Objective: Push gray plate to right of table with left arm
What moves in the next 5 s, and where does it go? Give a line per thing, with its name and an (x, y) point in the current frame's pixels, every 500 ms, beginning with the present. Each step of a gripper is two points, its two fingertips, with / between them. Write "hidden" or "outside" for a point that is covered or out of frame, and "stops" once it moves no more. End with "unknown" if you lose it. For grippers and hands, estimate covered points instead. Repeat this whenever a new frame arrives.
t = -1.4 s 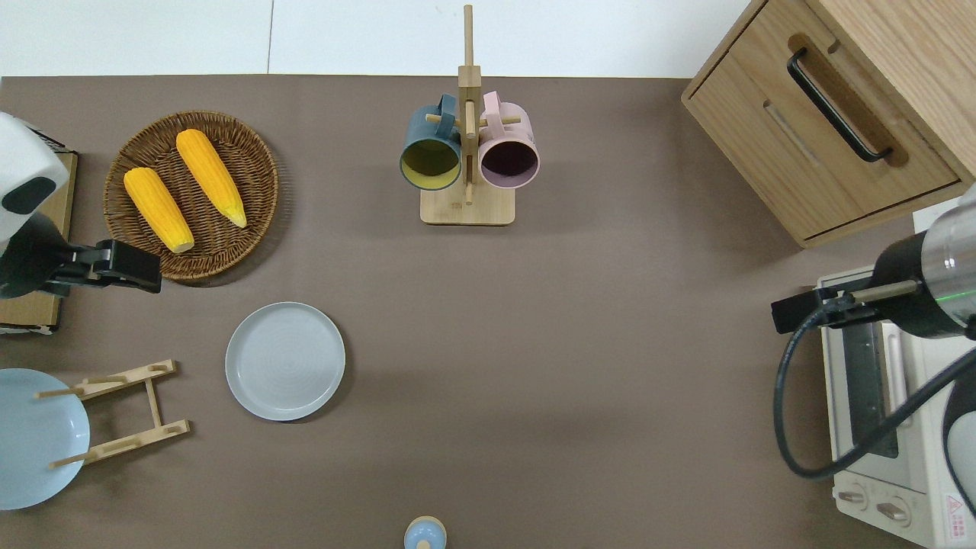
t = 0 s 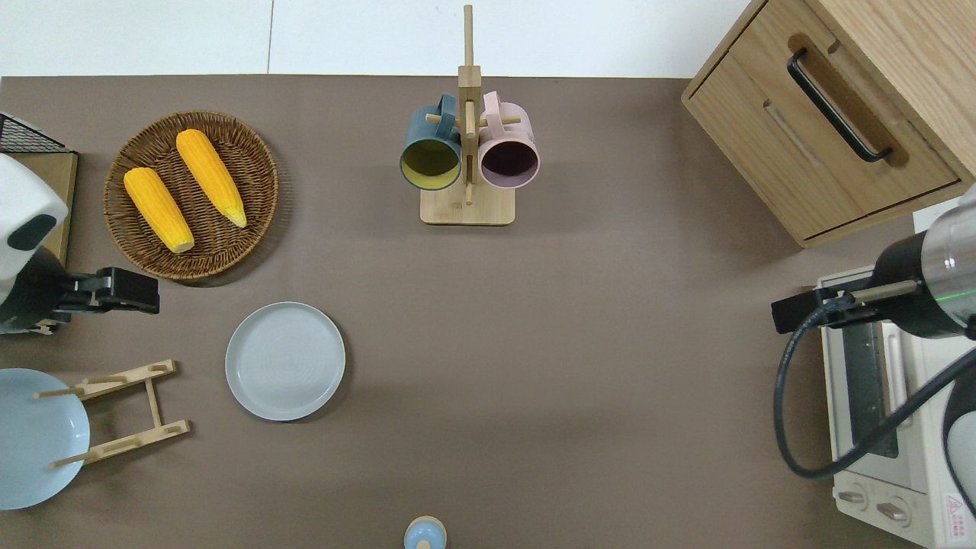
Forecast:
gray plate: (285, 361) (285, 361) (285, 361) (285, 361) (283, 362) (281, 362) (293, 359) (326, 359) (370, 362) (414, 366) (456, 370)
left gripper: (159, 284)/(159, 310) (207, 339)/(207, 355) (241, 364)/(242, 378) (254, 364)/(257, 376) (258, 362)/(261, 374) (253, 360)/(256, 372) (265, 358)/(269, 371) (299, 360)/(304, 371) (345, 366)/(352, 376) (390, 372)/(400, 381) (432, 378)/(443, 384)

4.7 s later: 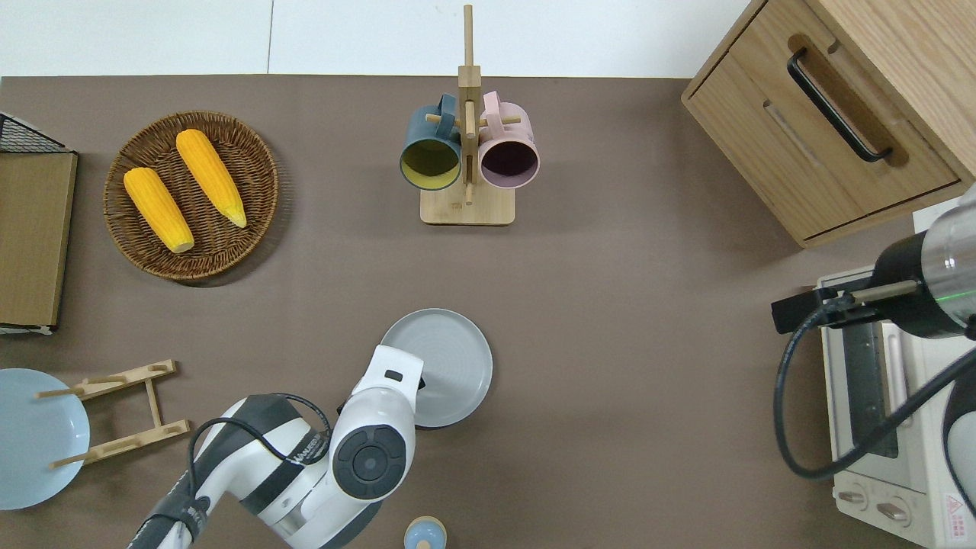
gray plate: (435, 368) (473, 373) (502, 378) (526, 380) (544, 386) stops
left gripper: (412, 375)/(422, 383) (449, 380)/(461, 385) (481, 385)/(493, 388) (509, 388)/(522, 391) (532, 396)/(544, 398) (508, 382)/(517, 388) (465, 359)/(472, 372) (423, 337)/(427, 356) (312, 306)/(312, 329) (243, 288)/(243, 313) (201, 280)/(199, 309)

